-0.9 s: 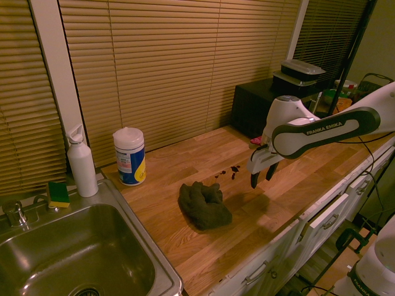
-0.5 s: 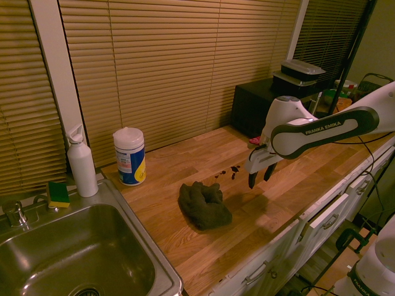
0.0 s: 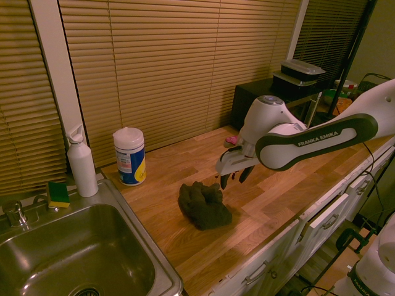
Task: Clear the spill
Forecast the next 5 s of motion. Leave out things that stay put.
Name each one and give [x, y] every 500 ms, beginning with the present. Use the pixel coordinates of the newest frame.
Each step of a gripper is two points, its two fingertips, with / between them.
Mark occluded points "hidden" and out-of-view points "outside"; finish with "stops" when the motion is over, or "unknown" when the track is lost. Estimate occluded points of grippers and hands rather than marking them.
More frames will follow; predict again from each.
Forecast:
dark green cloth: [204, 207] [204, 207] [204, 206] [204, 206] [205, 204] [208, 193] [212, 182] [224, 172] [235, 165] [237, 167] [228, 181]
gripper: [240, 180]/[223, 186] [223, 194]/[204, 201] [220, 198]/[202, 205] [216, 200]/[202, 205] [212, 200]/[206, 203] [213, 192]/[208, 195] [218, 175]/[214, 177] [233, 165]/[230, 166] [247, 160]/[243, 160] [248, 159]/[244, 160] [241, 175]/[237, 176]

